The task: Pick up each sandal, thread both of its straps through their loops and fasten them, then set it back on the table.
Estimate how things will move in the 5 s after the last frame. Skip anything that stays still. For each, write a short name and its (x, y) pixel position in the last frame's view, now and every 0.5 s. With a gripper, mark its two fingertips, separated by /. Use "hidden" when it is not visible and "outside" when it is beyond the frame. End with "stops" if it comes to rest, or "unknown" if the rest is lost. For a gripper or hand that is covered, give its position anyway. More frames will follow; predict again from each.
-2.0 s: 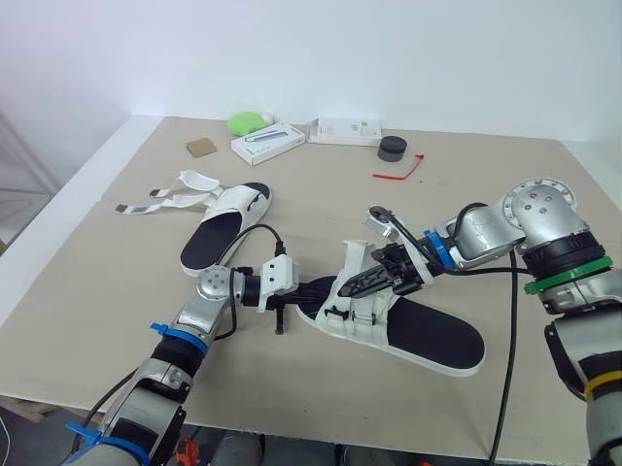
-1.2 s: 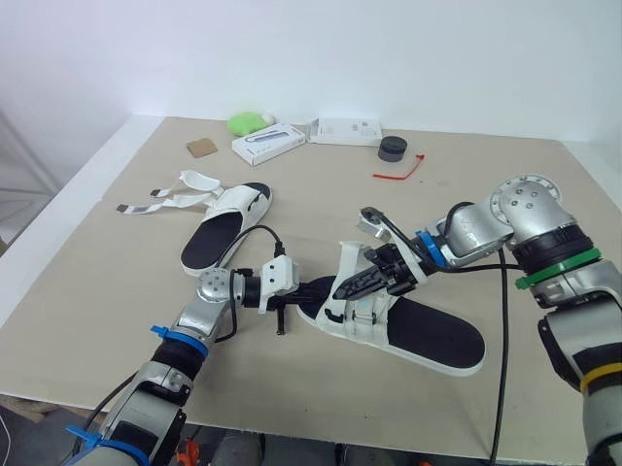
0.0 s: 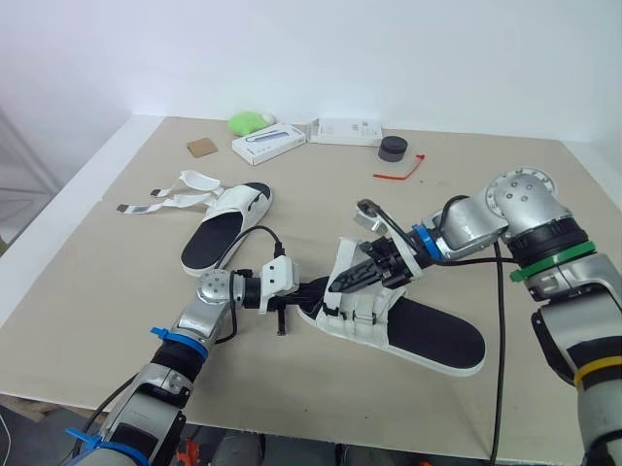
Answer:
right gripper: (328, 287)/(330, 291) (333, 287)/(335, 291) (334, 291)/(336, 293) (331, 296)/(333, 299) (330, 301)/(332, 304) (330, 304)/(332, 308) (324, 306)/(326, 310) (322, 310)/(324, 314) (321, 308)/(323, 311) (320, 298)/(322, 302) (328, 290)/(329, 294)

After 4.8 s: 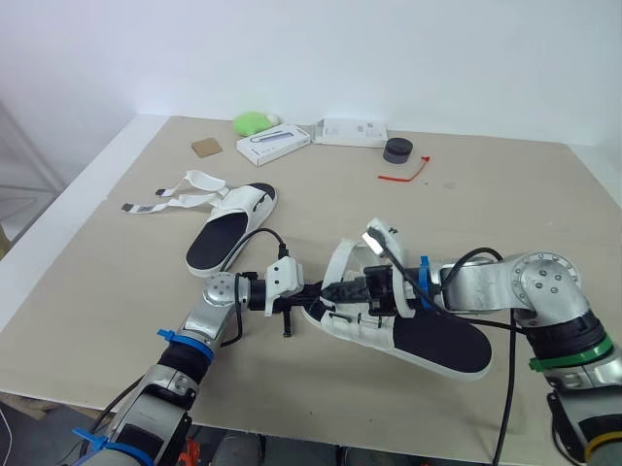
right gripper: (321, 291)/(322, 295) (339, 288)/(340, 292) (337, 298)/(338, 302) (332, 296)/(333, 300) (328, 292)/(329, 296) (332, 297)/(333, 301) (338, 300)/(339, 304) (344, 303)/(345, 307) (337, 307)/(338, 311) (332, 310)/(333, 314) (330, 308)/(331, 312)

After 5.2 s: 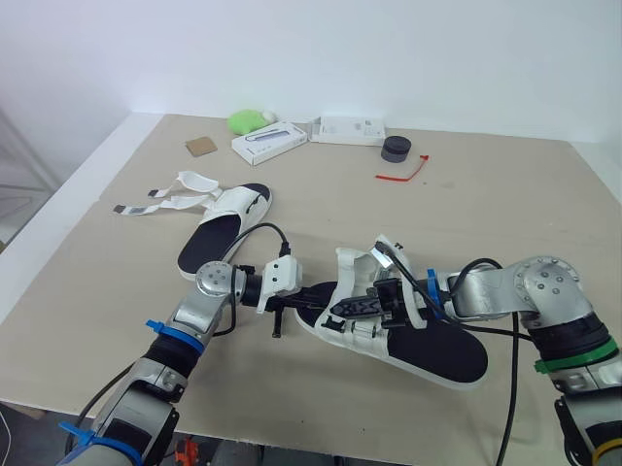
right gripper: (329, 308)/(330, 312) (324, 303)/(325, 307) (320, 297)/(321, 301) (323, 299)/(324, 303) (323, 304)/(324, 308) (323, 305)/(324, 309) (325, 307)/(326, 311) stops

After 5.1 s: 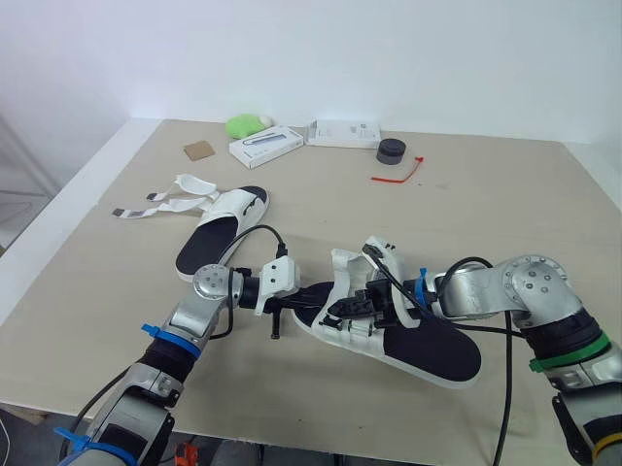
right gripper: (328, 309)/(328, 313) (328, 309)/(328, 313) (328, 309)/(328, 313) (328, 309)/(328, 313) (328, 309)/(328, 313) (324, 304)/(325, 308) (320, 298)/(321, 302) (319, 295)/(320, 299) (322, 297)/(323, 301) (325, 299)/(326, 303) (325, 302)/(326, 306)

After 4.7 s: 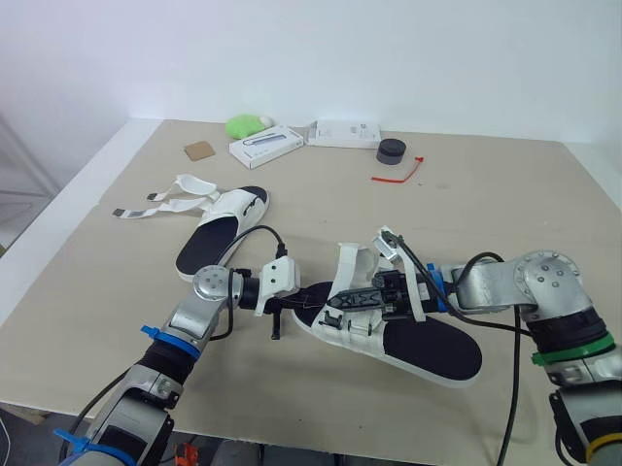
right gripper: (327, 300)/(328, 304) (325, 304)/(326, 308) (320, 308)/(321, 312) (319, 309)/(320, 313) (321, 321)/(322, 325) (318, 349)/(320, 352) (308, 317)/(310, 320) (312, 322)/(313, 326) (315, 331)/(317, 334) (320, 340)/(322, 344) (327, 347)/(329, 351)

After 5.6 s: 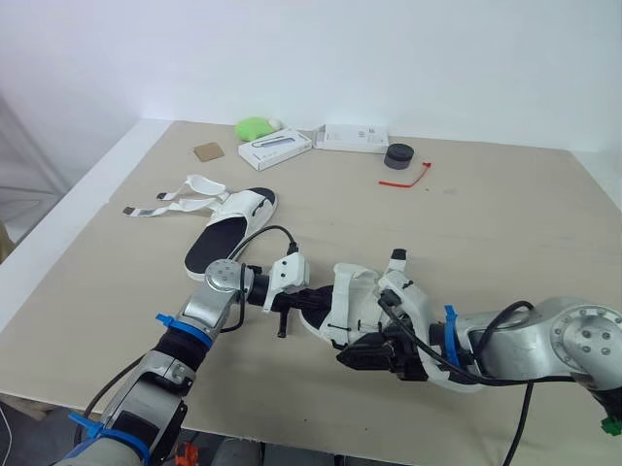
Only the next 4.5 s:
white sandal with black insole: (392, 330) (391, 321) (391, 311) (391, 302) (387, 299) (383, 295) (393, 307) stops
right gripper: (336, 355)/(338, 359) (344, 349)/(346, 353) (352, 342)/(354, 347) (361, 336)/(363, 341) (351, 334)/(353, 338) (342, 332)/(344, 336) (333, 344)/(335, 349) (341, 290)/(342, 294) (344, 258)/(345, 261) (340, 258)/(342, 262)

